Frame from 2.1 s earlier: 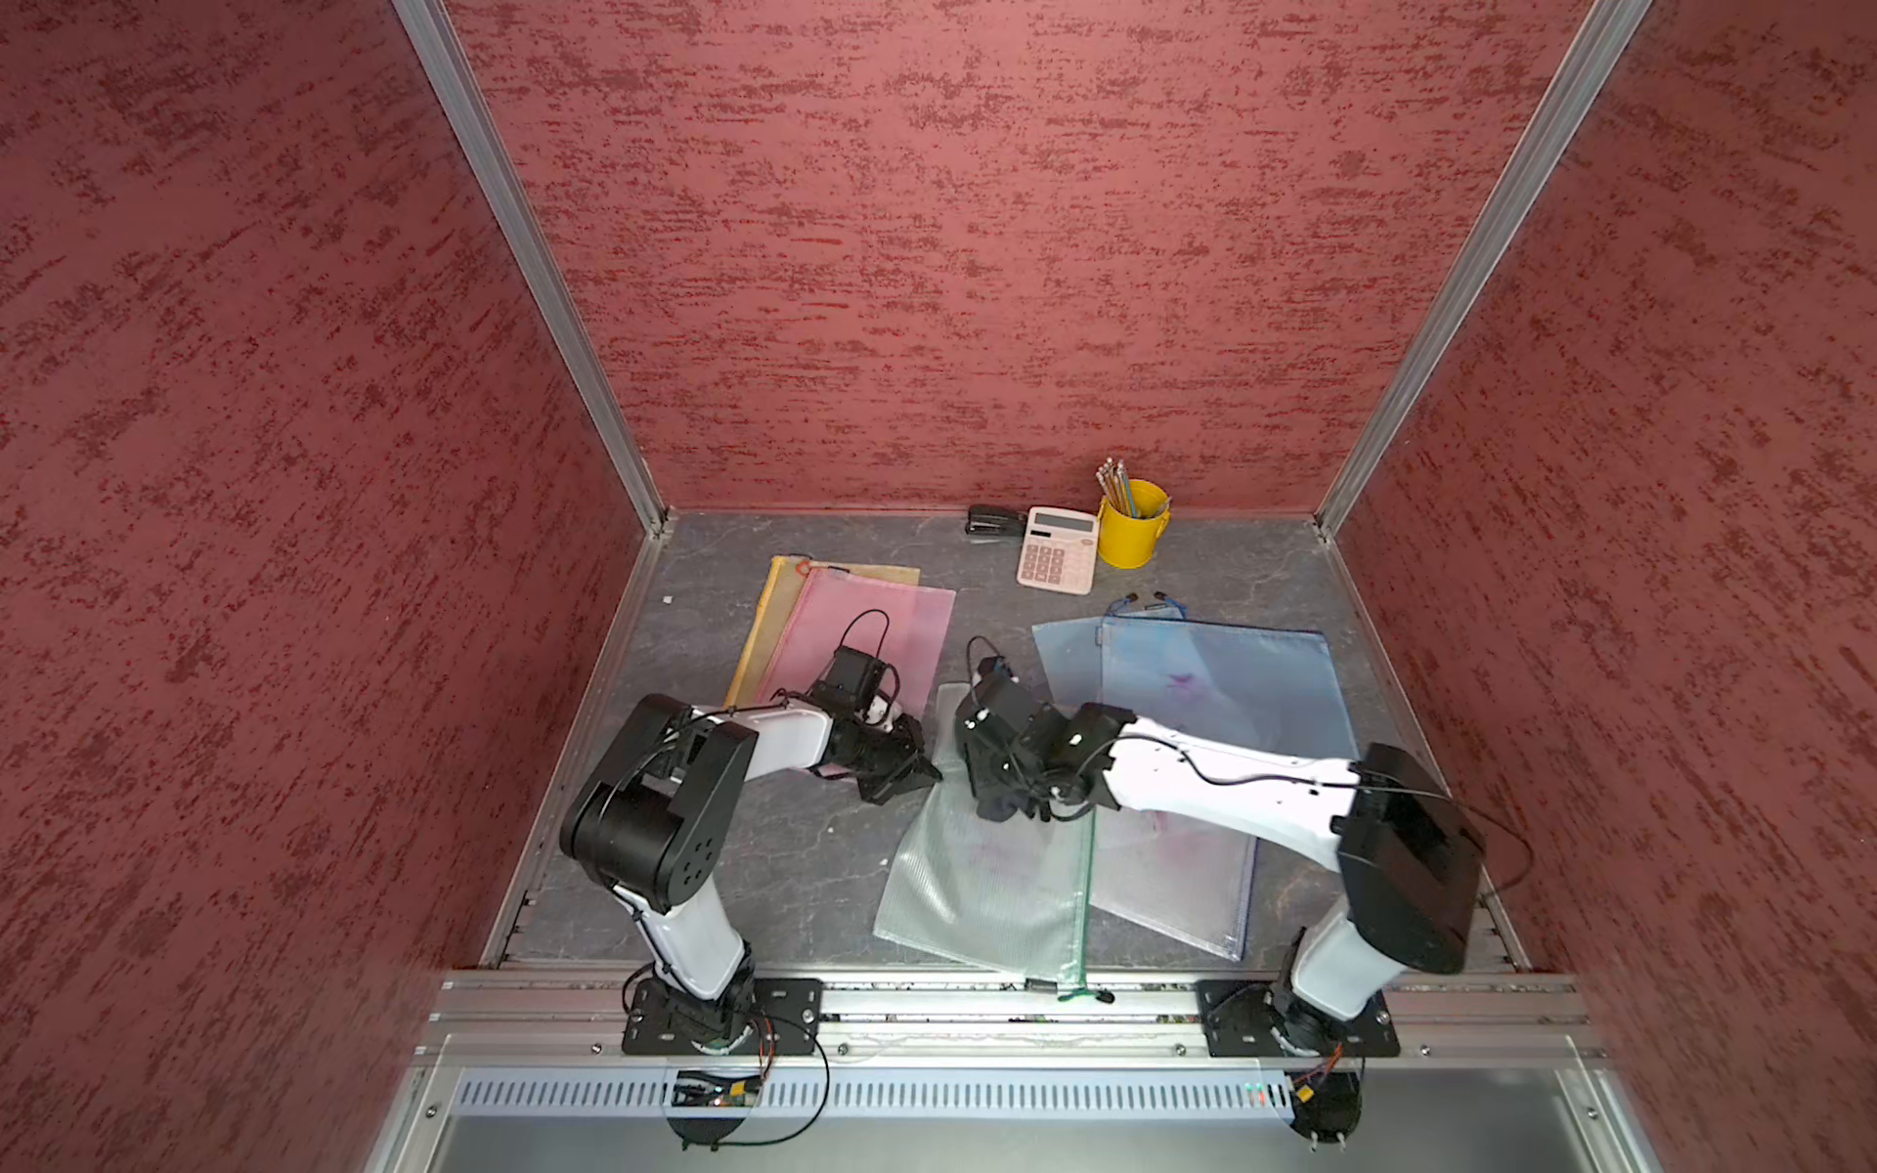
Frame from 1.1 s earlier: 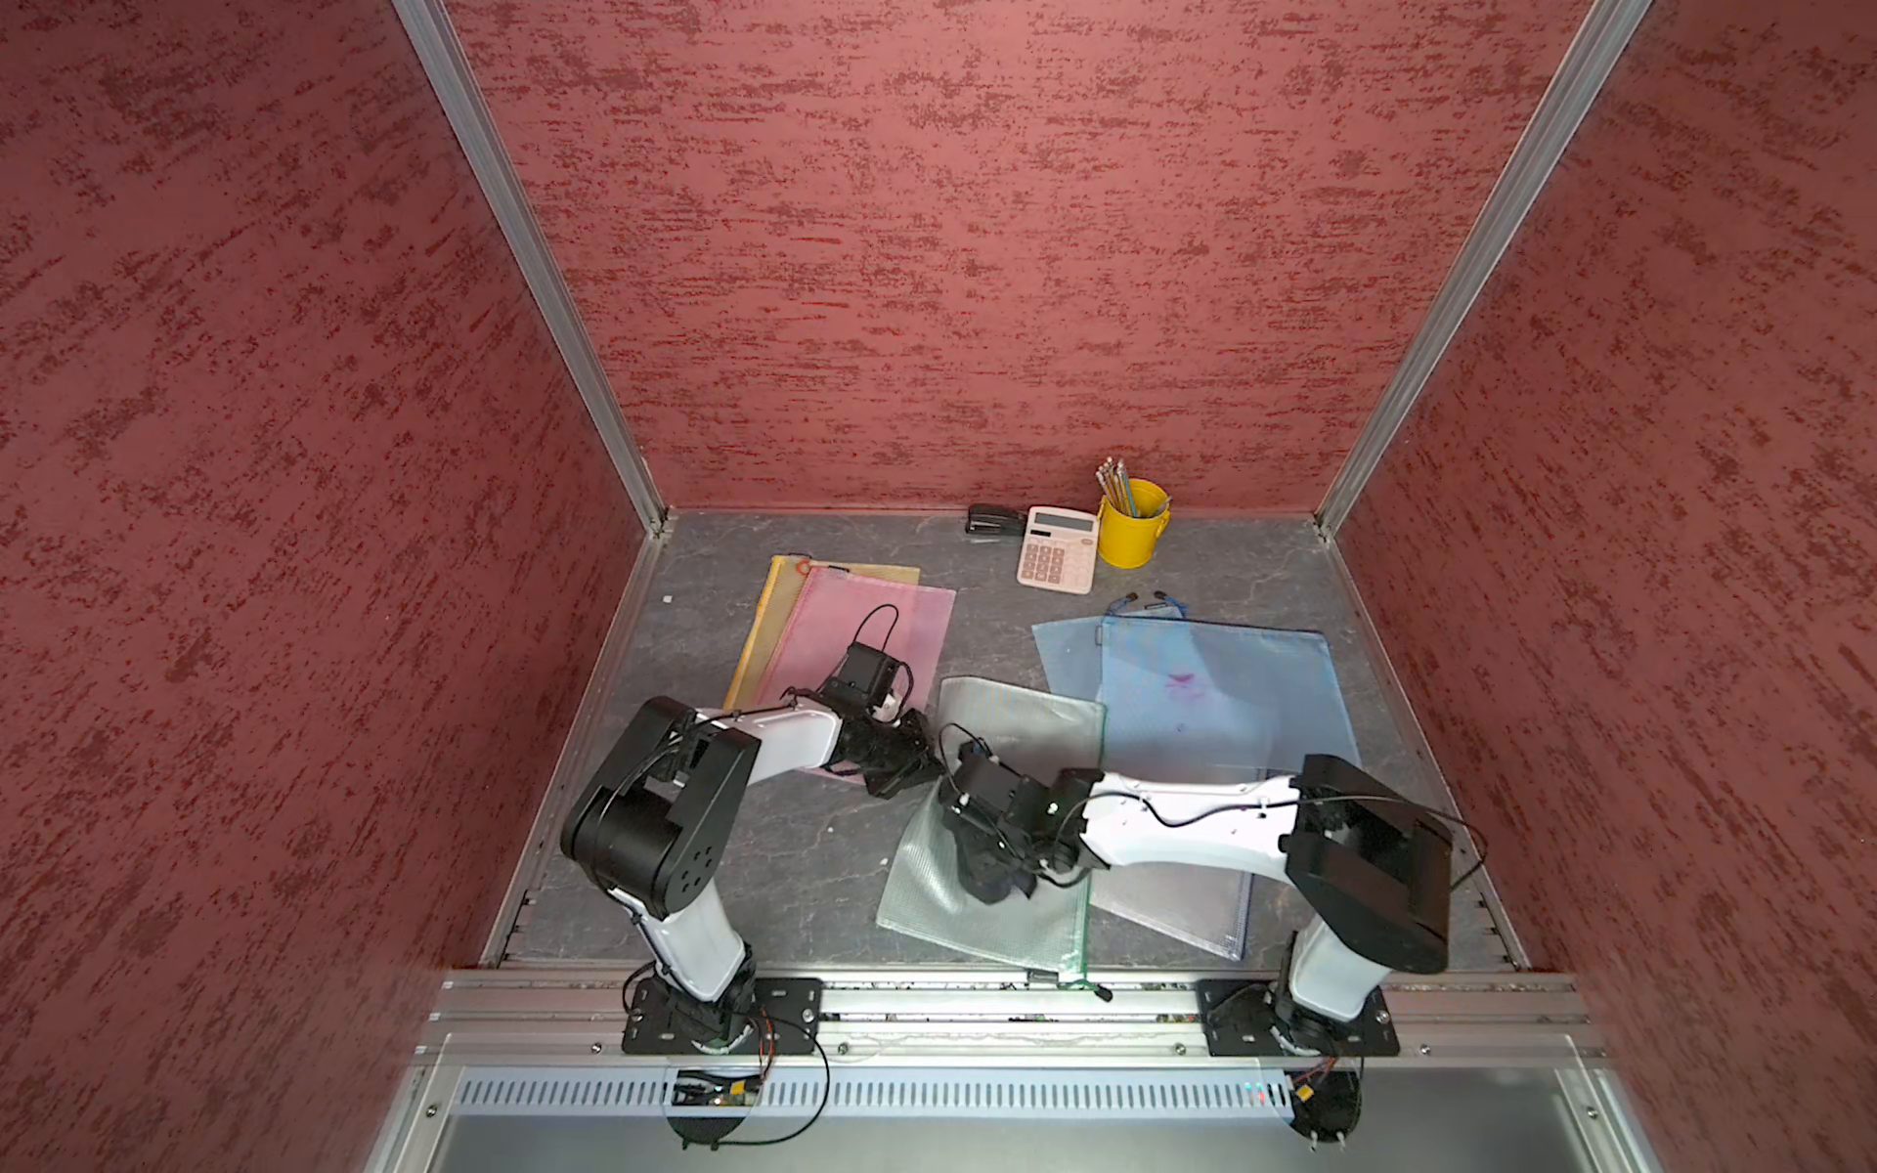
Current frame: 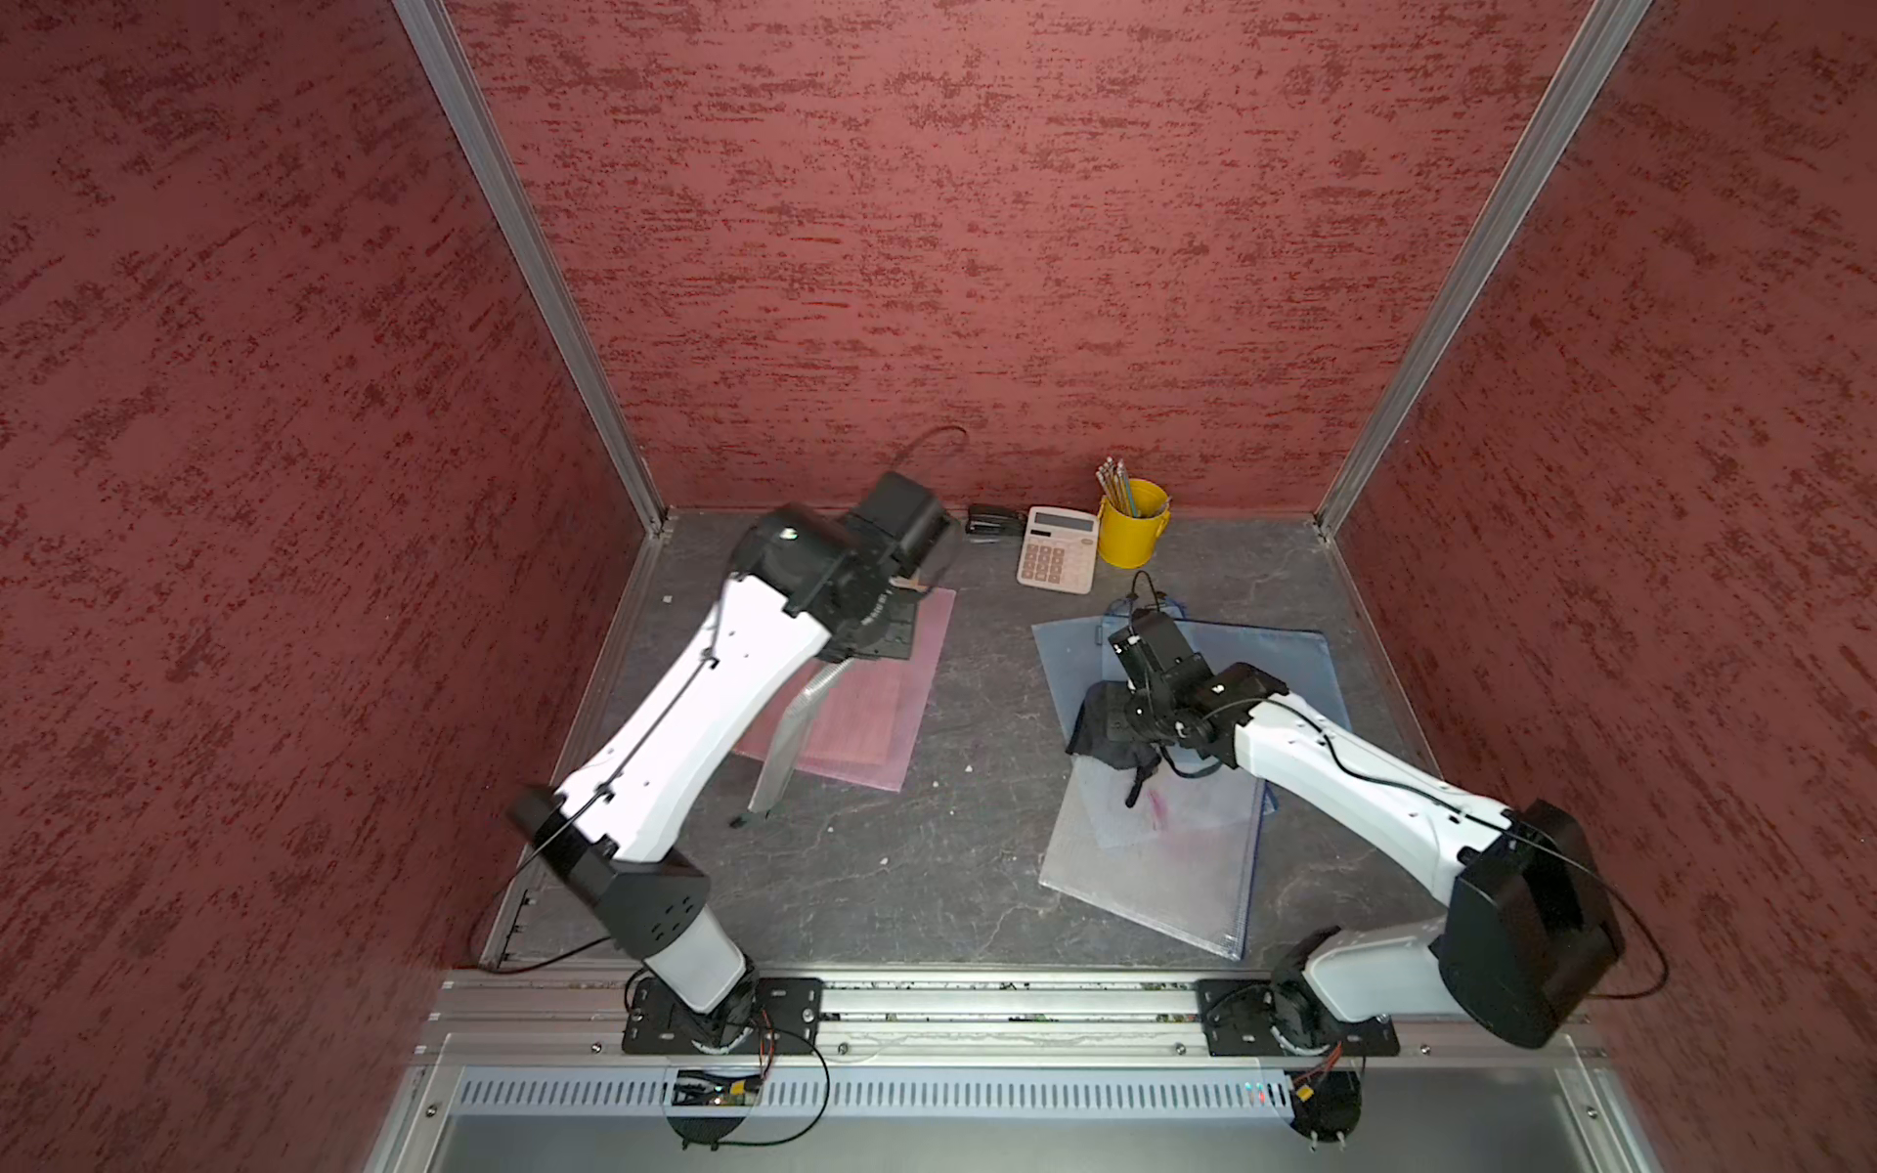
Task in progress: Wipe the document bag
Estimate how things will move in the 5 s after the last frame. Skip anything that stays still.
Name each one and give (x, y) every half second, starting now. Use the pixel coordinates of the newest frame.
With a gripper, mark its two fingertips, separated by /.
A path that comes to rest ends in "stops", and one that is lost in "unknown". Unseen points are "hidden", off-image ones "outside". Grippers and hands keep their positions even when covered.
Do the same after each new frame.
translucent green document bag: (821, 704) (927, 801) (924, 798) (924, 798) (933, 801) (959, 792) (1015, 821) (1008, 816) (984, 794) stops
dark grey cloth: (1115, 730) (1138, 727) (1123, 730) (1117, 724) (1115, 724) (1094, 680) (973, 784) (977, 803) (954, 767) (987, 821) (984, 808)
robot's left gripper: (864, 634)/(865, 634) (1003, 757)/(1043, 768) (873, 699)/(919, 696) (883, 711)/(924, 711) (899, 714)/(900, 714) (899, 708)/(900, 708) (934, 765)/(934, 765) (914, 763)/(915, 763) stops
robot's right gripper: (1123, 708)/(1124, 708) (1160, 709)/(1161, 709) (1138, 713)/(1139, 713) (1124, 710)/(1124, 710) (1118, 712)/(1119, 712) (1097, 662)/(1098, 662) (983, 811)/(984, 810) (1026, 873)/(1026, 873) (931, 720)/(932, 720) (979, 804)/(980, 804) (994, 746)/(995, 746)

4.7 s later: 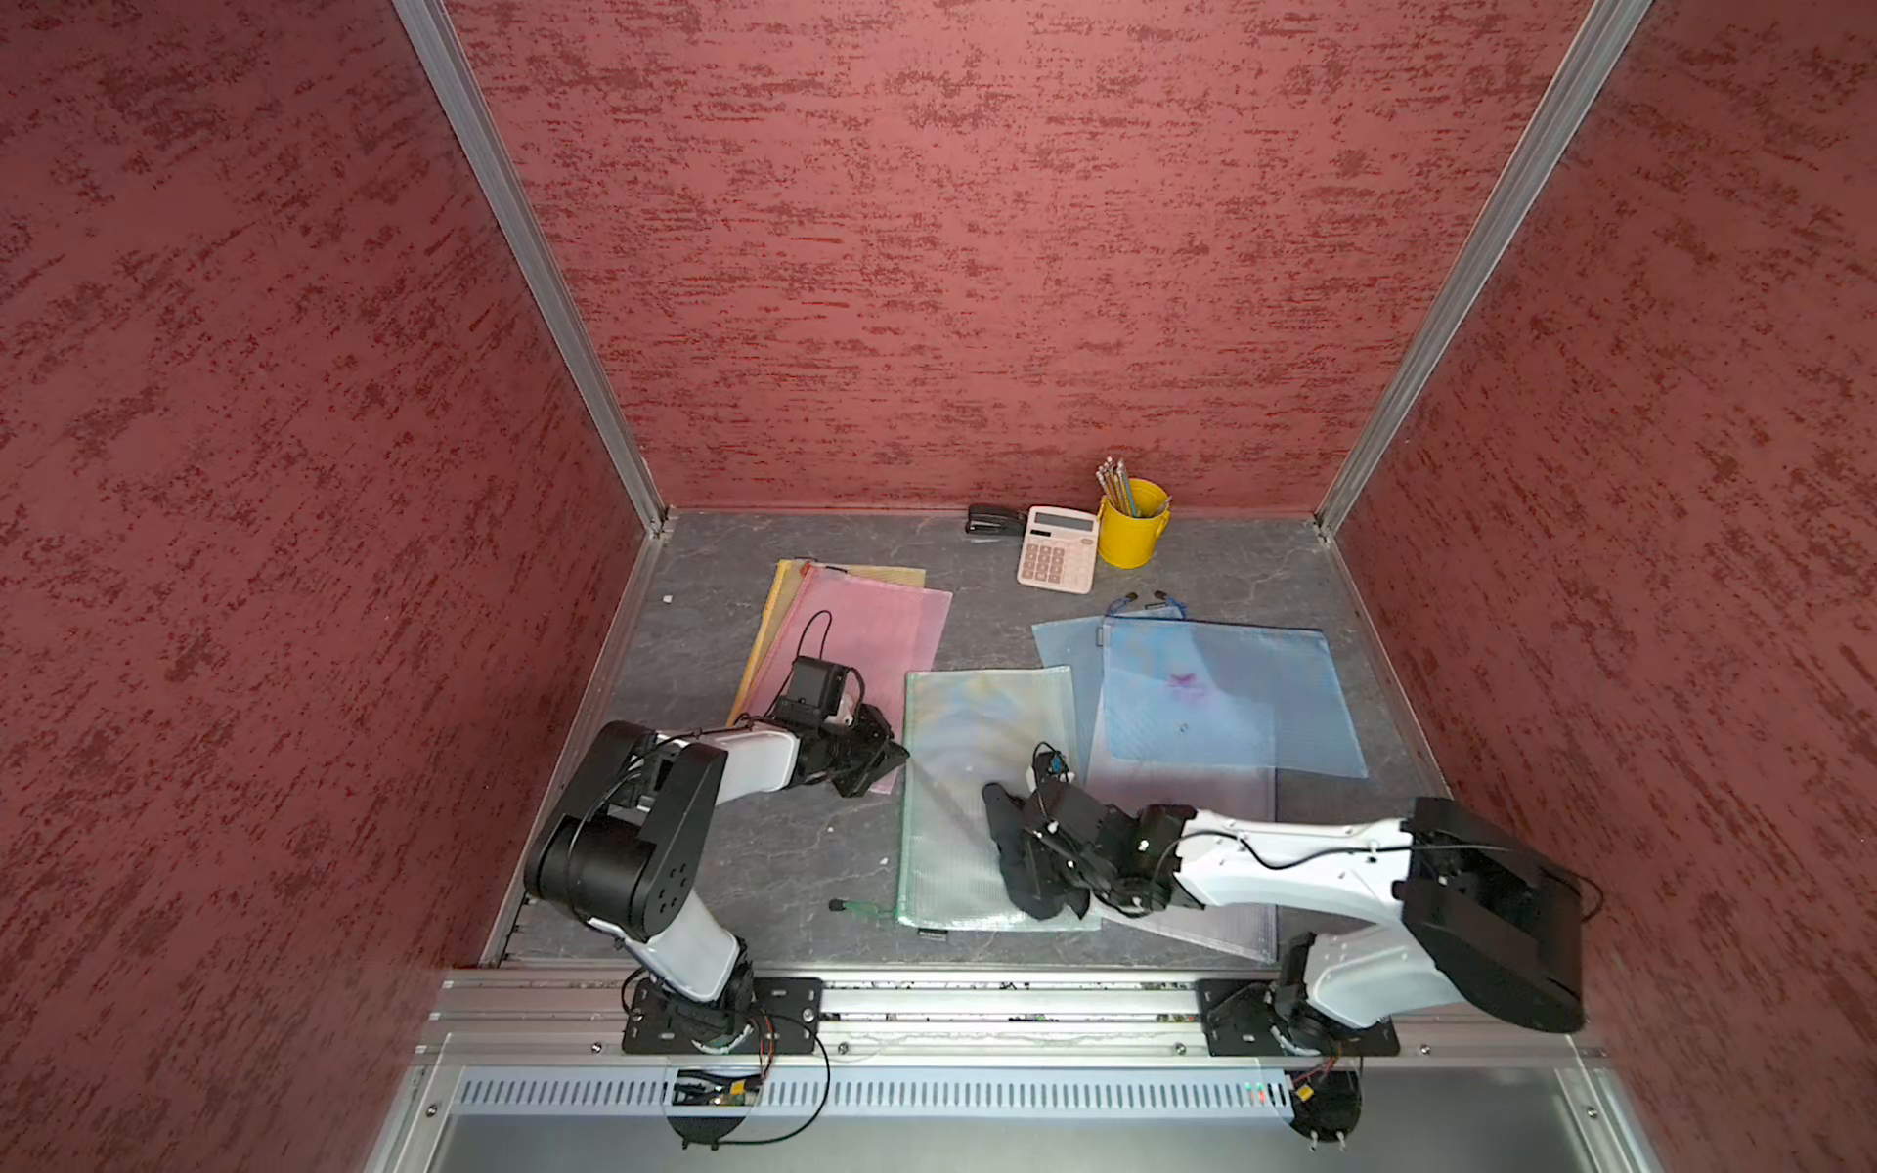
translucent green document bag: (994, 801) (994, 796) (1002, 796) (1011, 798) (1014, 799) (998, 805) (961, 748) (910, 701) (880, 683) stops
dark grey cloth: (1024, 853) (958, 778) (946, 742) (968, 717) (1032, 718) (964, 808) (1012, 776) (1043, 720) (1070, 683) (1197, 679) (1255, 698)
robot's left gripper: (905, 755)/(905, 755) (906, 756)/(906, 755) (917, 751)/(918, 751) (927, 747)/(928, 747) (925, 745)/(925, 745) (907, 762)/(908, 761) (908, 720)/(909, 720) (832, 628)/(833, 628) (807, 629)/(817, 624) (928, 613)/(964, 605) (1098, 699)/(1136, 694)
robot's right gripper: (1035, 858)/(1036, 858) (943, 736)/(944, 736) (1025, 888)/(1026, 887) (948, 708)/(949, 708) (1084, 691)/(1084, 691) (975, 831)/(976, 831) (1074, 802)/(1075, 802) (1061, 699)/(1062, 699) (1094, 660)/(1095, 660) (1239, 608)/(1239, 608) (1262, 682)/(1263, 683)

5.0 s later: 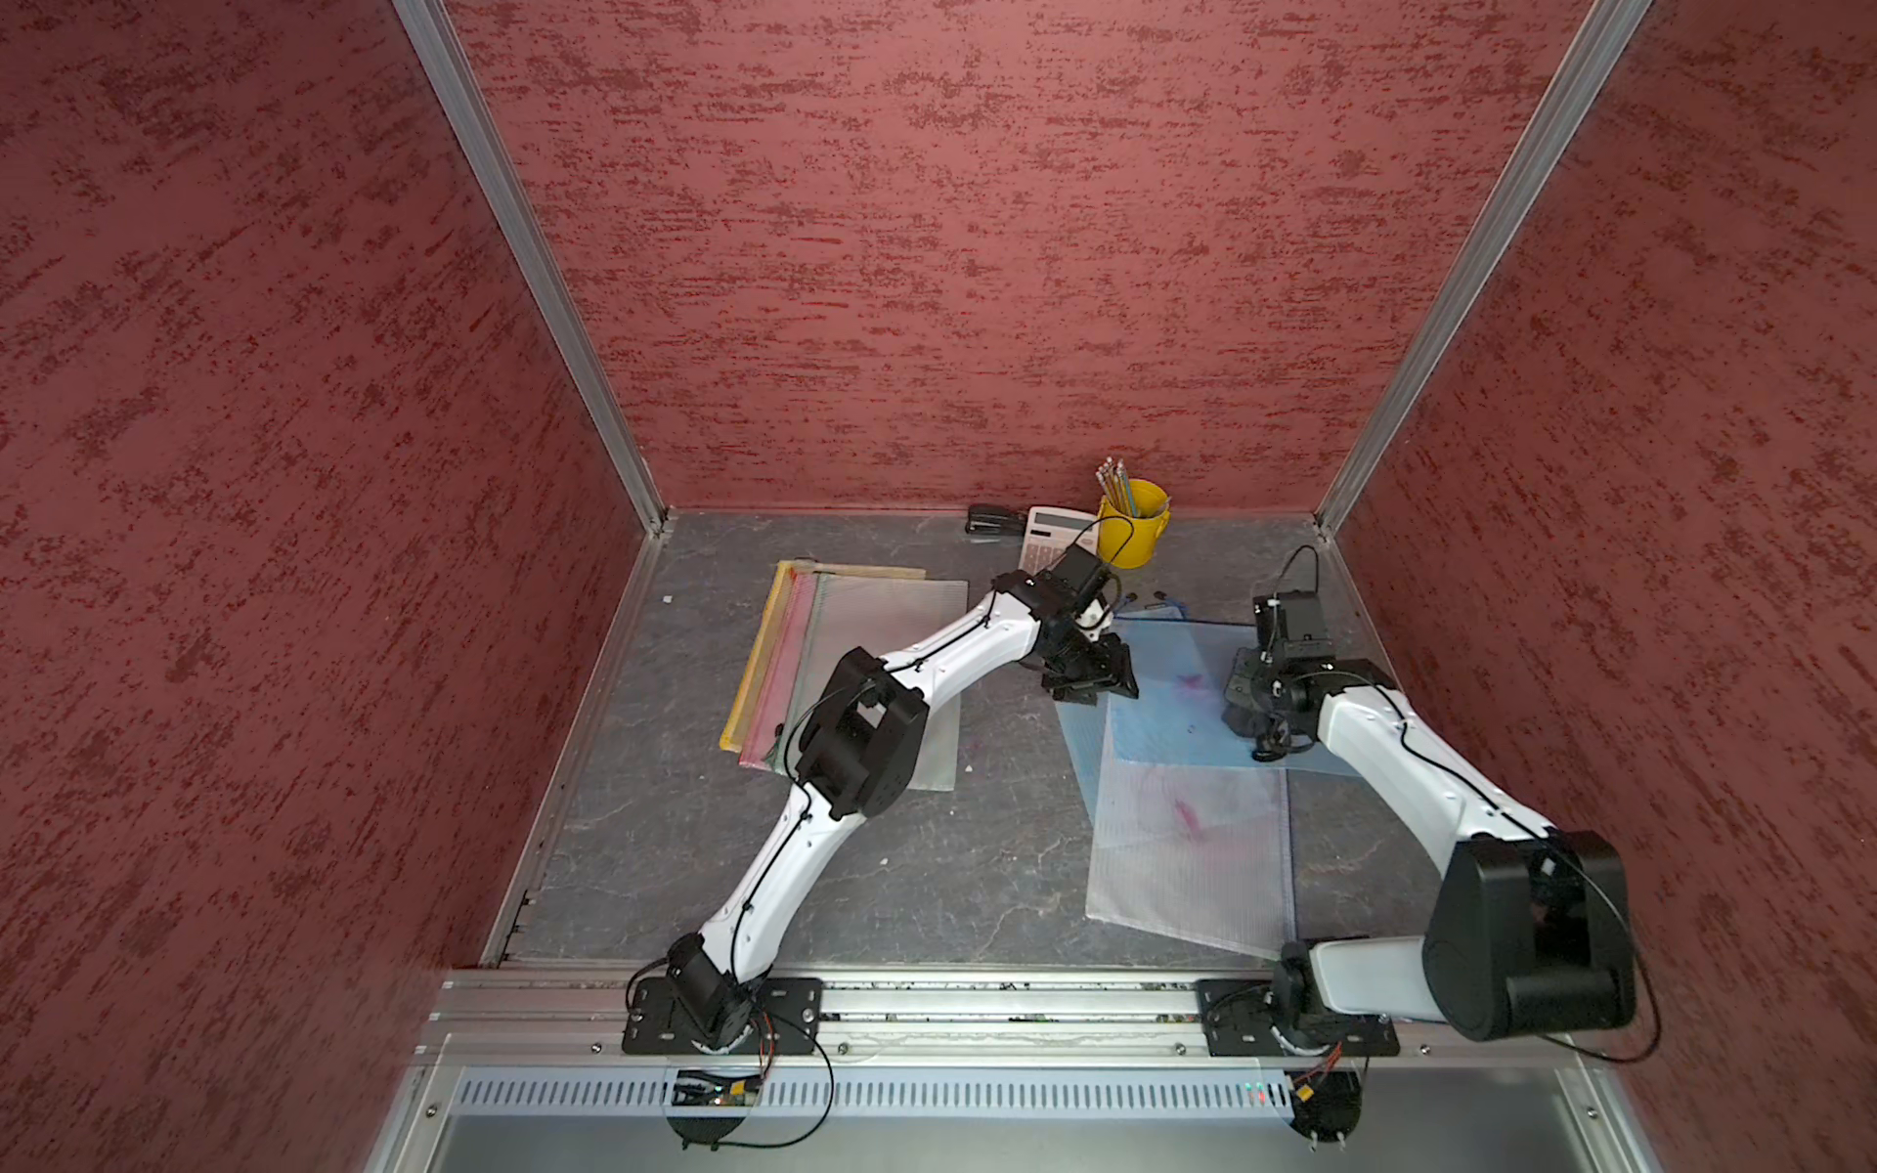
translucent blue document bag: (1232, 695) (1238, 699) (1244, 704) (1244, 706) (1244, 707) (1238, 704) (1200, 695) (1156, 688) (1112, 702) (1075, 754) (1053, 749)
dark grey cloth: (1255, 698) (1235, 718) (1214, 739) (1210, 689) (1270, 645) (1258, 701) (1217, 680) (1251, 641) (1238, 647) (1135, 742) (1133, 740)
robot's left gripper: (1098, 699)/(1136, 693) (1083, 661)/(1123, 653) (1096, 642)/(1136, 630) (1126, 642)/(1160, 630) (1129, 643)/(1162, 631) (1131, 647)/(1163, 636) (1125, 679)/(1132, 676) (1146, 637)/(1146, 636) (1019, 666)/(1020, 666) (991, 788)/(1027, 770) (955, 790)/(1000, 780)
robot's right gripper: (1262, 682)/(1262, 683) (1216, 716)/(1217, 716) (1199, 734)/(1200, 734) (1188, 718)/(1189, 718) (1291, 620)/(1292, 620) (1245, 697)/(1246, 697) (1206, 690)/(1207, 690) (1255, 655)/(1255, 655) (1219, 623)/(1220, 623) (1146, 755)/(1147, 755) (1138, 755)/(1139, 755)

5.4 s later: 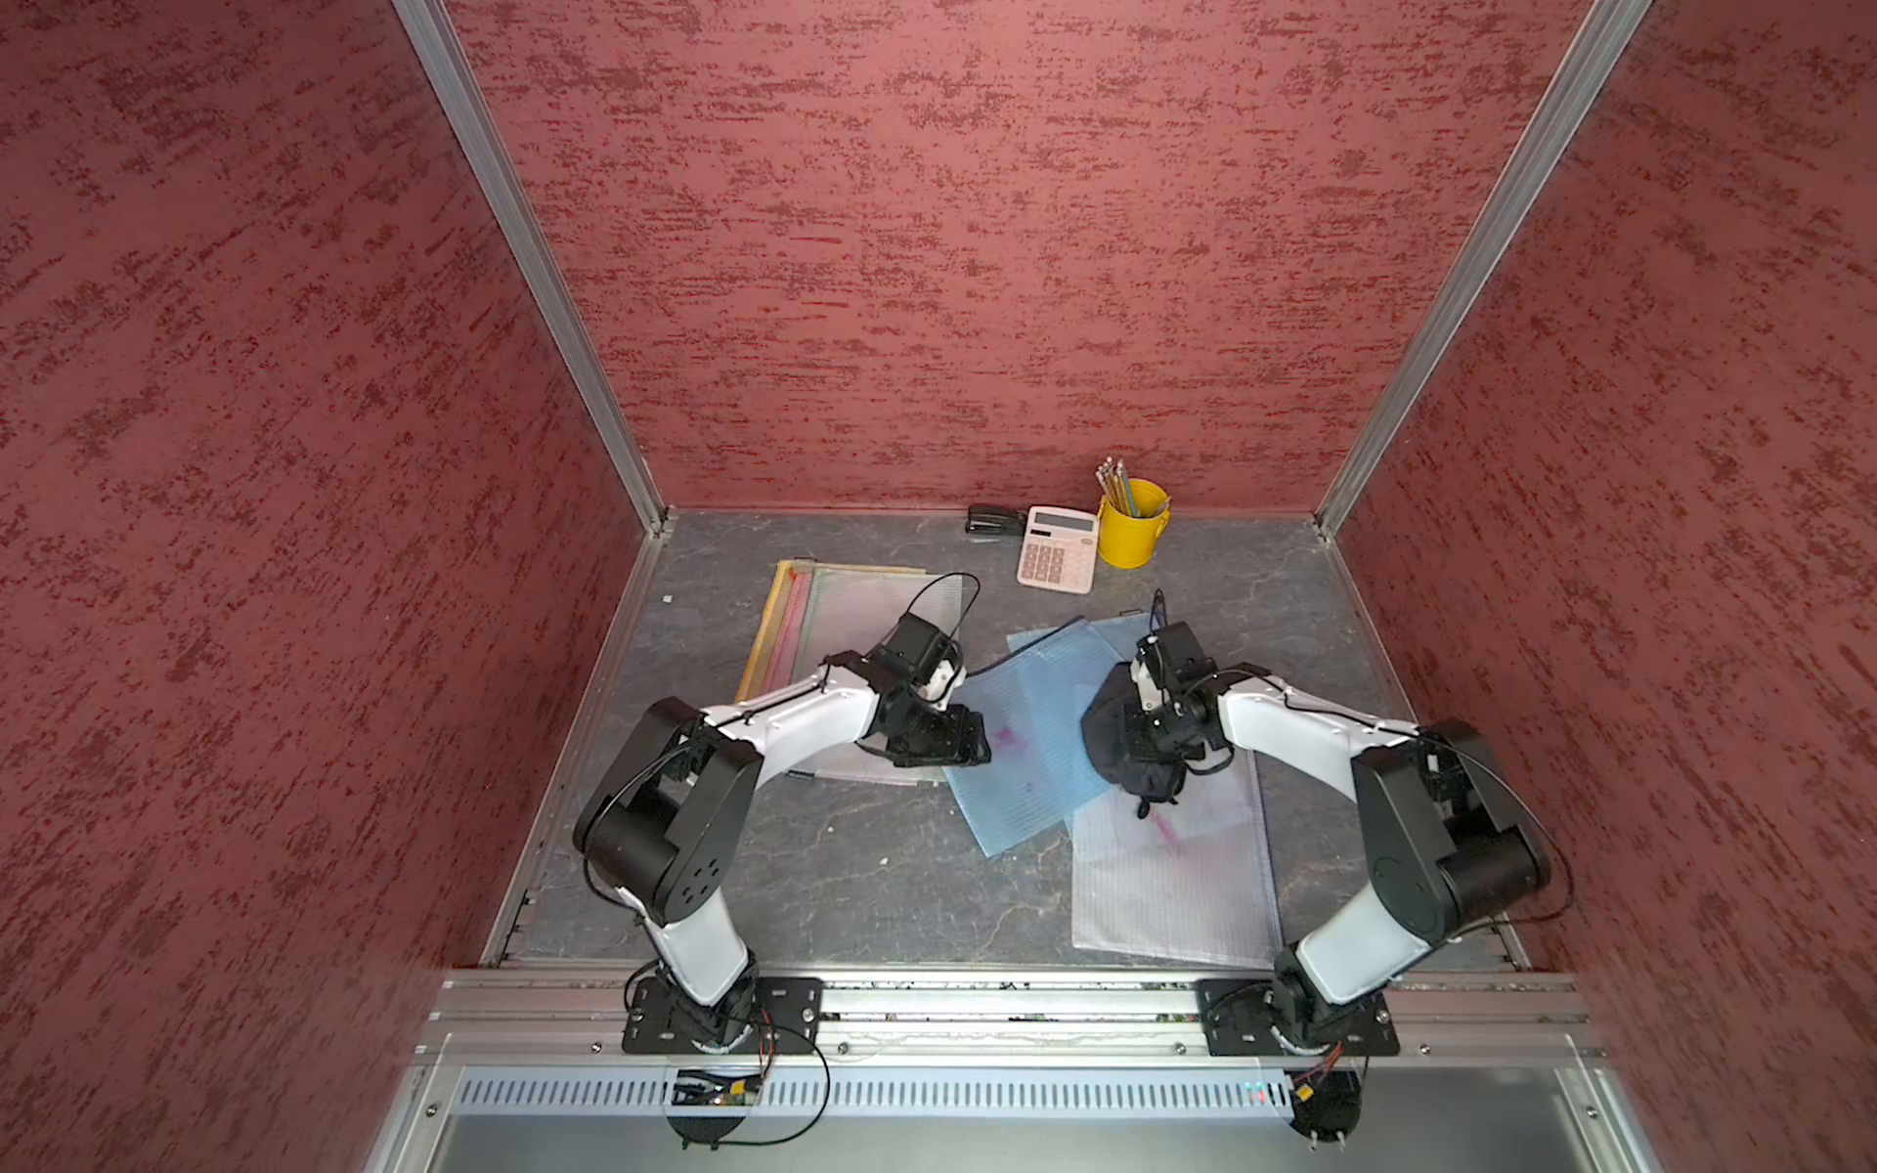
translucent blue document bag: (1047, 736) (1033, 733) (1021, 733) (1021, 733) (1026, 742) (1041, 766) (1022, 808) (1035, 796) (1035, 795) (1035, 792) (1048, 776)
dark grey cloth: (1129, 736) (1129, 733) (1129, 733) (1129, 730) (1124, 722) (1126, 691) (1095, 729) (1017, 807) (1063, 854) (999, 815) (1005, 797)
robot's left gripper: (944, 760)/(988, 759) (929, 747)/(966, 755) (959, 658)/(1003, 678) (988, 645)/(1026, 669) (1013, 684)/(1015, 686) (983, 711)/(985, 711) (954, 771)/(956, 770) (967, 774)/(968, 774) (965, 774)/(966, 773) (969, 773)/(970, 772) (980, 771)/(981, 770)
robot's right gripper: (1132, 746)/(1133, 746) (1132, 741)/(1133, 741) (1132, 741)/(1133, 741) (1132, 739)/(1132, 739) (1129, 734)/(1130, 734) (1168, 662)/(1169, 662) (1094, 715)/(1094, 715) (1024, 844)/(1025, 844) (1112, 868)/(1113, 868) (991, 795)/(993, 795) (970, 787)/(1026, 775)

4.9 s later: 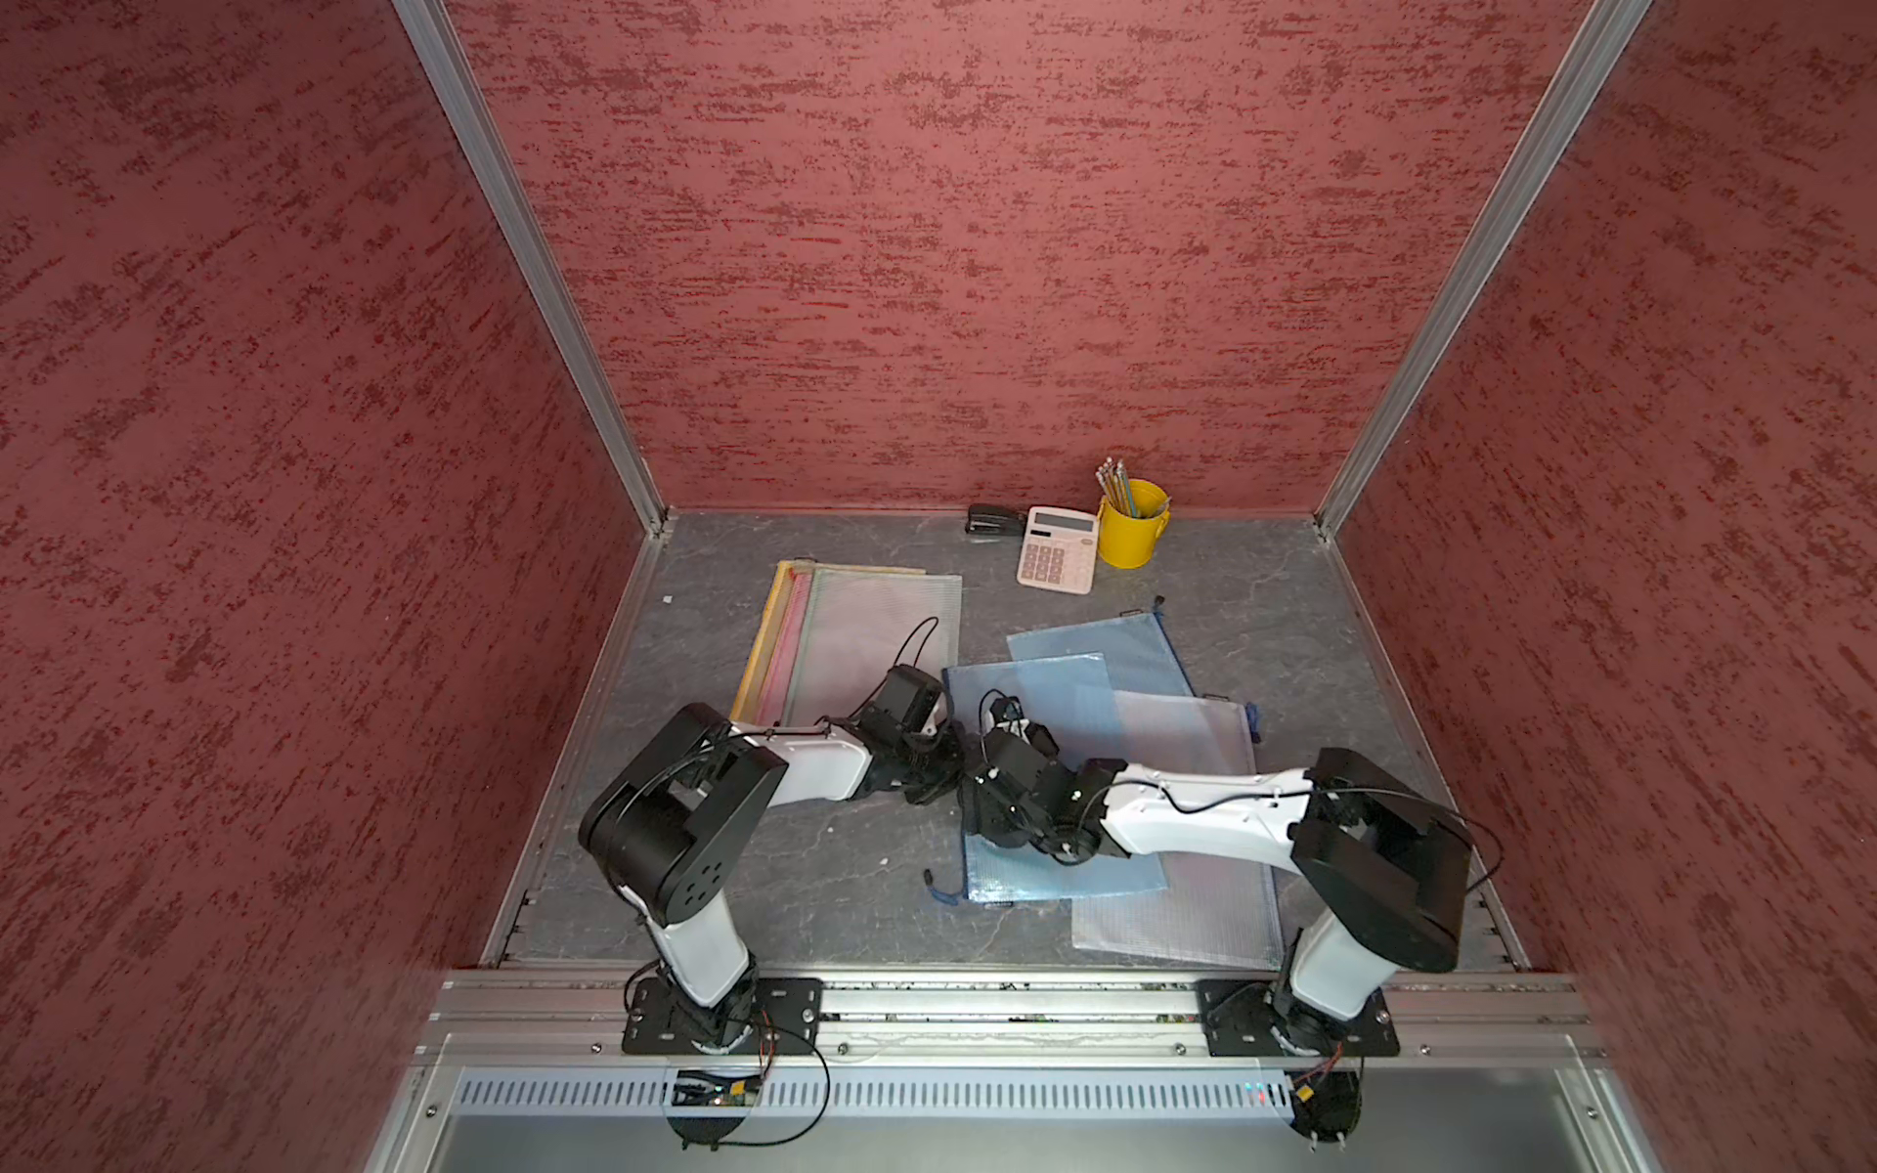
dark grey cloth: (1003, 804) (1016, 786) (1041, 783) (1052, 782) (1041, 832) (1054, 865) (1015, 825) (1099, 864) (1048, 803) (1105, 817) (1051, 825)
robot's right gripper: (966, 791)/(1020, 781) (997, 775)/(1043, 769) (1044, 780)/(1050, 780) (1032, 752)/(1036, 752) (1023, 832)/(1027, 832) (1054, 817)/(1058, 817) (1008, 811)/(1012, 811) (1102, 835)/(1106, 836) (1063, 798)/(1067, 798) (1090, 787)/(1094, 787) (1075, 820)/(1079, 820)

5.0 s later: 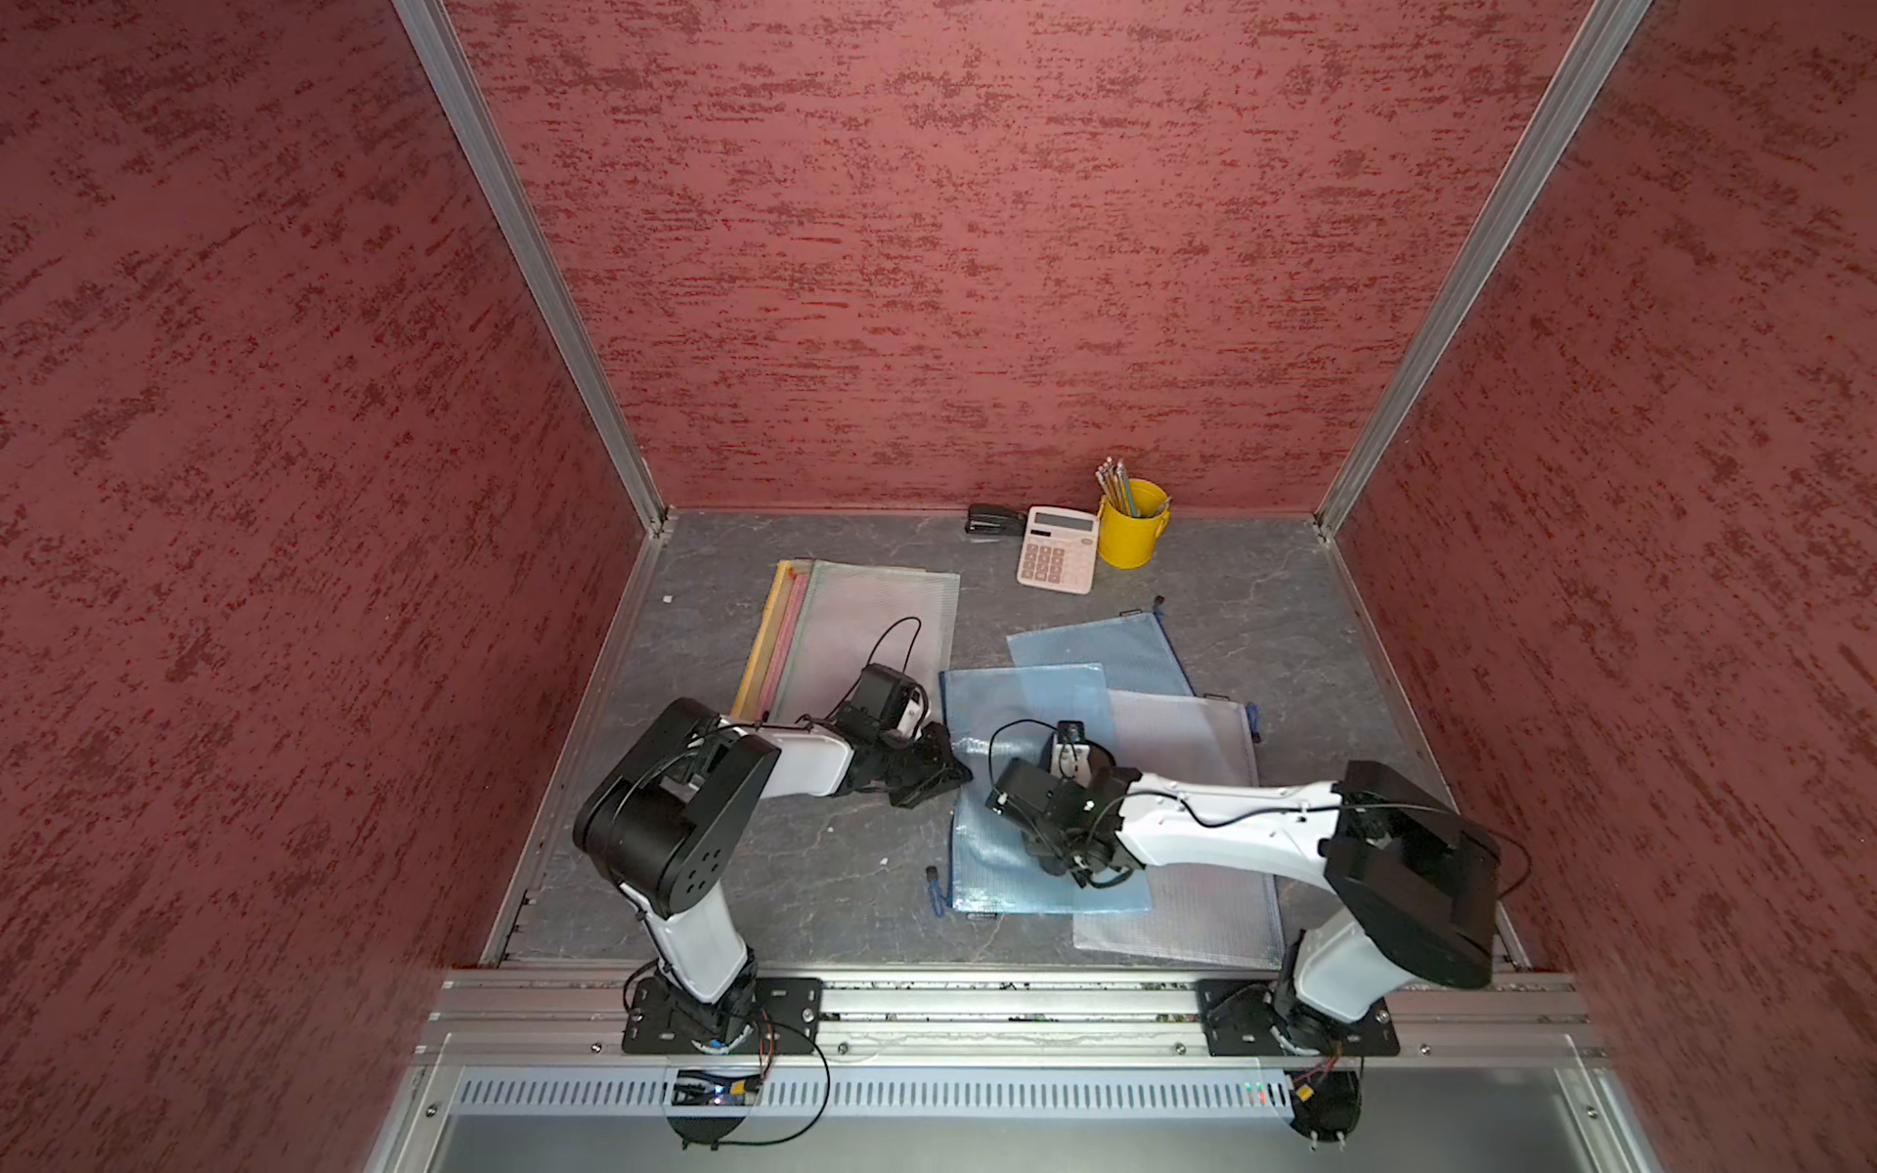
translucent blue document bag: (1038, 789) (1035, 792) (1044, 792) (1042, 794) (987, 772) (850, 748) (849, 733) (848, 718) (882, 746) (938, 801) (938, 801)
dark grey cloth: (1056, 827) (982, 804) (1070, 760) (1041, 702) (1145, 696) (1139, 698) (1146, 698) (1153, 698) (1166, 689) (1185, 674) (1129, 645)
robot's left gripper: (968, 779)/(969, 778) (969, 781)/(969, 781) (974, 786)/(975, 786) (976, 786)/(977, 785) (937, 712)/(938, 712) (898, 682)/(899, 682) (1007, 747)/(1008, 748) (826, 636)/(828, 636) (988, 738)/(998, 745) (981, 741)/(1036, 754) (869, 715)/(921, 703)
robot's right gripper: (1063, 817)/(1067, 817) (971, 784)/(975, 783) (1105, 747)/(1109, 748) (1064, 705)/(1067, 705) (1161, 669)/(1165, 670) (1162, 685)/(1166, 685) (1183, 676)/(1187, 677) (1179, 681)/(1183, 681) (1186, 681)/(1190, 681) (1199, 655)/(1203, 655) (1030, 665)/(1033, 664)

